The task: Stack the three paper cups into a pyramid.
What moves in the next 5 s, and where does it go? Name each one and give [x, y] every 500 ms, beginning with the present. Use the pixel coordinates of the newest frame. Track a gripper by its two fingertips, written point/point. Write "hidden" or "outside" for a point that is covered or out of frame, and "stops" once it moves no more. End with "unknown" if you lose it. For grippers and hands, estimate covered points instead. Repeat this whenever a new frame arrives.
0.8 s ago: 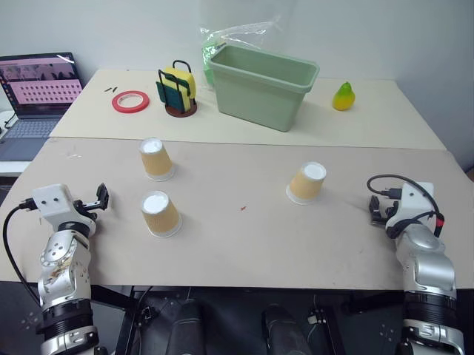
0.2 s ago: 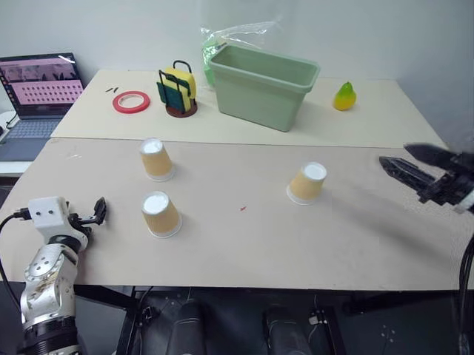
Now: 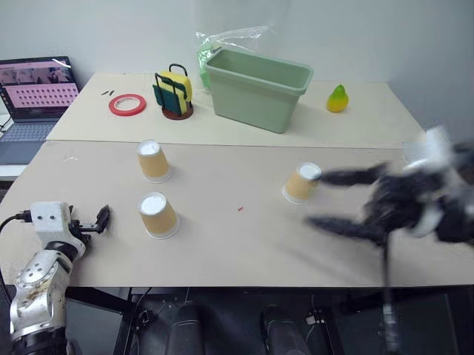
brown paper cup: [158, 215] [168, 212] [164, 214] [164, 214] [210, 193] [226, 200] [238, 206] stops
brown paper cup: [153, 161] [164, 158] [159, 159] [159, 159] [167, 157] [162, 158] [159, 159] [162, 159] [169, 154] [172, 152] [166, 162]
brown paper cup: [301, 183] hidden [307, 186] [307, 186] [315, 186] [310, 186] [307, 186] [309, 186] stops
left gripper: [107, 205]/[72, 206] [153, 246]/[130, 223] [174, 225]/[150, 200] [183, 212]/[157, 193] [226, 194]/[200, 173] [235, 200]/[216, 173] [230, 205]/[215, 176] [189, 185]/[162, 175] [182, 154]/[151, 155] [182, 143]/[157, 143] [176, 155]/[155, 148]
right gripper: [304, 220]/[311, 178] [256, 234]/[263, 203] [258, 232]/[267, 200] [262, 229]/[273, 197] [263, 223]/[276, 194] [266, 220]/[280, 190] [268, 218]/[283, 189] [265, 217]/[279, 189] [265, 216]/[279, 188] [266, 218]/[281, 190] [268, 221]/[283, 194]

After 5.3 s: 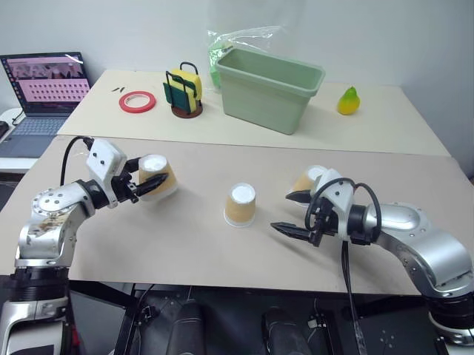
brown paper cup: [157, 177] [180, 190] [196, 197] [212, 205] [210, 205] stops
brown paper cup: [311, 186] [311, 186] [311, 186] [311, 186] [309, 185] [308, 178] [292, 154] [235, 154] [231, 171] [228, 176] [227, 176]
left gripper: [169, 174]/[148, 157] [184, 186]/[165, 164] [192, 192]/[176, 166] [200, 198]/[187, 167] [202, 191]/[188, 159] [206, 192]/[191, 159] [204, 197]/[189, 165] [194, 202]/[178, 172] [191, 207]/[173, 177] [176, 207]/[154, 182] [152, 205]/[124, 191]
right gripper: [270, 224]/[285, 197] [281, 225]/[298, 199] [296, 226]/[314, 201] [311, 226]/[330, 204] [305, 197]/[324, 179] [298, 179]/[318, 165] [285, 158]/[302, 138] [231, 163]/[240, 123] [226, 179]/[233, 147] [249, 183]/[259, 158] [290, 182]/[310, 166]

